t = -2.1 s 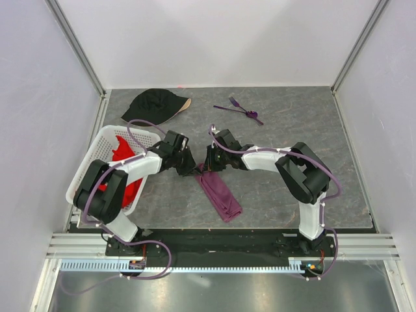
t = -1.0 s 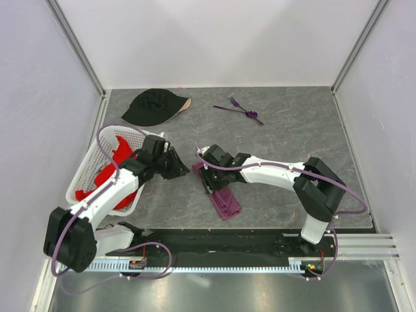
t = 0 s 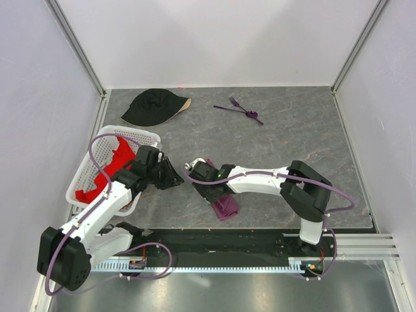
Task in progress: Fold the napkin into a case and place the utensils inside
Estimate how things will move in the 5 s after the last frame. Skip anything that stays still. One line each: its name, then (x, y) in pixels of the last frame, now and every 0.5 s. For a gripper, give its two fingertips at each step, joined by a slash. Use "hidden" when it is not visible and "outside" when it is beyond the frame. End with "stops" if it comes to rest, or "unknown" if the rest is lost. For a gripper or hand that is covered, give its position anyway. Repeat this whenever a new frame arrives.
magenta cloth napkin: (217, 190) (209, 190) (189, 192) (197, 193) (213, 185) (214, 183) (212, 180) (215, 175) (216, 173) (214, 174) (212, 176)
robot's left gripper: (179, 182)/(183, 180) (175, 186)/(178, 185) (171, 178)/(174, 177) (171, 180)/(174, 179) (189, 176)/(192, 175) (201, 167)/(203, 166) (196, 173)/(198, 172) (199, 188)/(201, 187) (201, 186)/(204, 185) (197, 194)/(198, 194) (196, 195)/(203, 193)
robot's right gripper: (209, 199)/(215, 194) (204, 193)/(204, 193) (188, 191)/(188, 191) (199, 194)/(199, 194) (221, 180)/(229, 181) (226, 204)/(228, 204) (237, 191)/(240, 191) (236, 158)/(238, 158) (237, 155)/(244, 154) (233, 159)/(239, 159) (238, 118)/(252, 116)

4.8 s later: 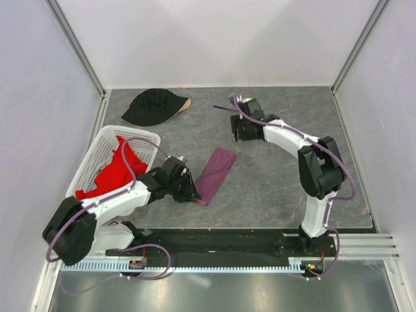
purple fork: (246, 111) (246, 111) (246, 111) (245, 108) (236, 121) (231, 133) (231, 142) (230, 146) (229, 149) stops
robot's left gripper: (196, 199)/(200, 198) (209, 176)/(217, 176) (206, 169)/(215, 168) (220, 145)/(228, 141) (231, 138)/(237, 134) (234, 141)/(234, 141) (231, 153)/(231, 153) (231, 156)/(231, 156) (221, 156)/(224, 156) (202, 183)/(202, 183) (203, 196)/(203, 196)
robot's right gripper: (235, 138)/(248, 137) (253, 119)/(266, 115) (254, 122)/(254, 122) (247, 125)/(247, 125) (237, 145)/(237, 145) (231, 151)/(239, 151) (232, 137)/(238, 137) (230, 141)/(233, 141) (227, 139)/(227, 139) (233, 144)/(233, 144) (235, 137)/(235, 137)

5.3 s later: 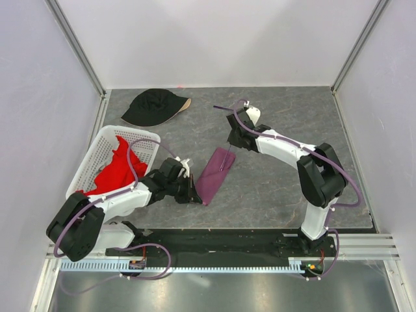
magenta cloth napkin: (212, 176) (213, 177) (213, 178) (215, 180) (219, 183) (222, 183) (224, 182) (220, 178) stops
purple fork: (229, 150) (225, 155) (226, 162) (224, 169) (225, 174) (226, 175) (226, 175) (220, 169) stops
purple spoon: (239, 111) (239, 111) (239, 111) (239, 111) (239, 111) (239, 111) (239, 111) (239, 111) (238, 112) (236, 114) (235, 121)
robot's left gripper: (201, 201)/(201, 201) (202, 205)/(202, 205) (203, 207)/(203, 207) (204, 207)/(204, 207) (204, 207)/(204, 207) (205, 200)/(205, 200) (208, 199)/(208, 199) (212, 201)/(213, 201) (215, 183)/(218, 183) (211, 183)/(214, 183) (208, 180)/(217, 179)
robot's right gripper: (233, 140)/(233, 140) (227, 148)/(227, 148) (227, 159)/(227, 159) (226, 167)/(226, 167) (226, 171)/(229, 173) (235, 162)/(242, 165) (243, 169)/(243, 169) (231, 153)/(235, 153) (239, 112)/(256, 108) (236, 117)/(247, 111) (234, 125)/(234, 125)

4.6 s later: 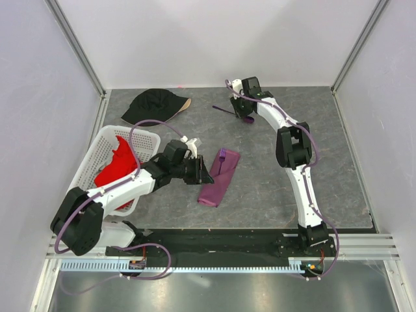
purple spoon: (236, 114) (235, 124) (234, 133) (233, 142) (232, 149) (230, 156) (228, 162) (231, 164) (237, 156) (235, 148) (232, 150)
robot's left gripper: (210, 181)/(213, 181) (211, 176)/(221, 176) (222, 177)/(232, 175) (226, 169)/(233, 169) (215, 164)/(215, 164) (202, 180)/(202, 180) (201, 184)/(201, 184) (190, 173)/(196, 174) (190, 174)/(190, 174) (207, 194)/(207, 194) (210, 210)/(210, 210)
robot's right gripper: (238, 116)/(240, 115) (233, 137)/(233, 137) (234, 143)/(234, 143) (232, 147)/(232, 147) (228, 150)/(241, 147) (218, 176)/(223, 157) (217, 172)/(217, 163) (215, 172)/(215, 172) (236, 144)/(236, 144) (236, 135)/(236, 135) (235, 140)/(235, 140)

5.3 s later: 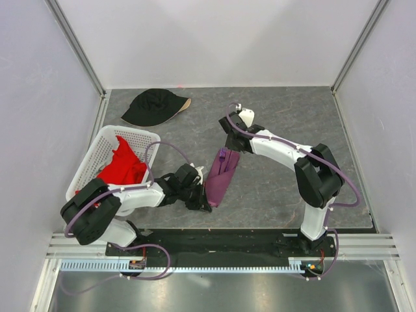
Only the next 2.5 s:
magenta cloth napkin: (221, 177) (224, 179) (226, 180) stops
purple fork: (220, 170) (222, 173) (224, 174) (225, 175) stops
purple spoon: (231, 151) (232, 161) (232, 168) (232, 174) (233, 177) (233, 177)
robot's right gripper: (233, 145)/(233, 145) (234, 157)/(234, 157) (234, 170)/(234, 170) (234, 174)/(234, 174) (232, 169)/(241, 172) (234, 151)/(255, 153)

